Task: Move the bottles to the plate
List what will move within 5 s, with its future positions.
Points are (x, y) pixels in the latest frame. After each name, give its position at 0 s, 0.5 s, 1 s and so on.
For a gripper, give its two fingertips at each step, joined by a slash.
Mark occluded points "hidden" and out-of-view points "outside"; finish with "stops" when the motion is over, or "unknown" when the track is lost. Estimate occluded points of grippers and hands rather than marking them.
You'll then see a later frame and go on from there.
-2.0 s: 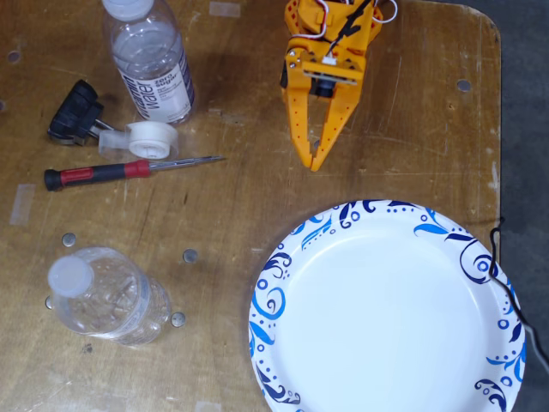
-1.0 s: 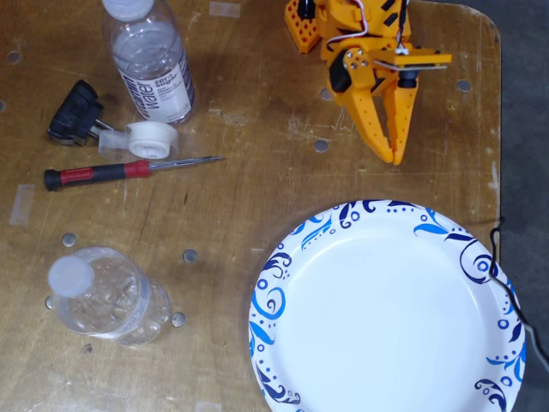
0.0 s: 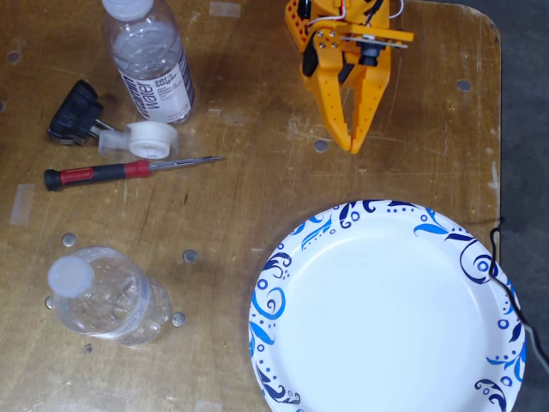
gripper: (348, 153)/(348, 154) (353, 131)/(353, 131) (267, 90)/(264, 90) (225, 161)/(181, 154) (160, 229)/(90, 208) (129, 292)/(57, 263) (81, 318)/(19, 283) (77, 327)/(16, 291) (62, 328)/(24, 303) (50, 320)/(37, 311) (47, 317)/(37, 310)

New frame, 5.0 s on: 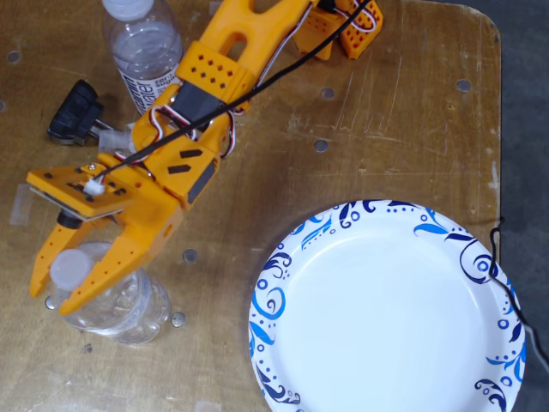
clear water bottle: (112, 294) (132, 272) (261, 218) (390, 238) (441, 260) (444, 277) (444, 275) (444, 272) stops
gripper: (47, 317)/(37, 310) (30, 298)/(19, 291) (236, 196)/(217, 196) (416, 245)/(394, 250) (491, 264)/(470, 270) (513, 295)/(493, 301) (509, 291)/(490, 297) (509, 288)/(490, 294) (518, 281)/(475, 297) (539, 257)/(464, 292) (343, 113)/(265, 129)

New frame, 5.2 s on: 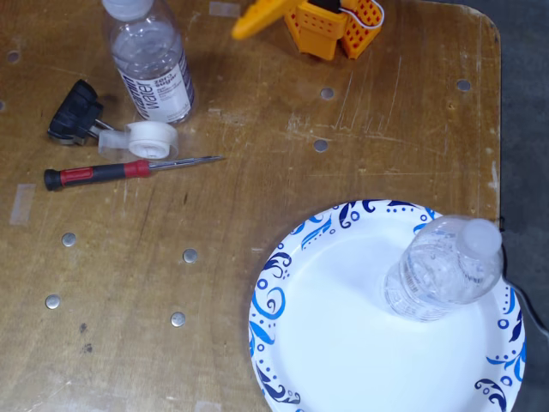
vitaminwater bottle: (149, 58) (149, 58) (149, 58) (149, 58) (149, 58) (146, 50) (141, 42) (122, 41) (131, 93) (216, 224) (303, 311)
gripper: (216, 45)/(156, 41) outside outside (105, 7)/outside (97, 33)/(86, 12) (85, 17)/(80, 2) outside outside outside (187, 239)/(150, 236) (336, 356)/(290, 353)

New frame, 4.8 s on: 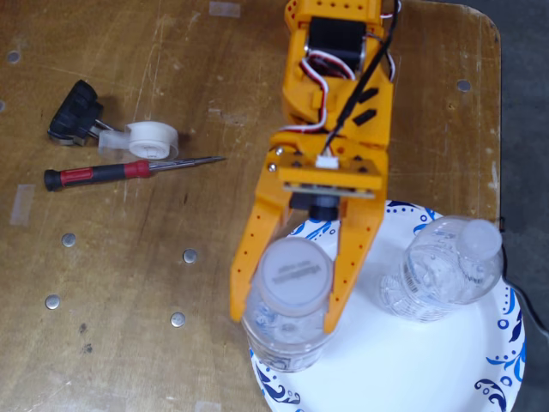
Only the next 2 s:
vitaminwater bottle: (290, 306) (322, 319) (348, 330) stops
gripper: (307, 338)/(261, 335) (376, 372)/(331, 370) (387, 371)/(346, 372) (386, 369)/(345, 370) (399, 367)/(337, 371)

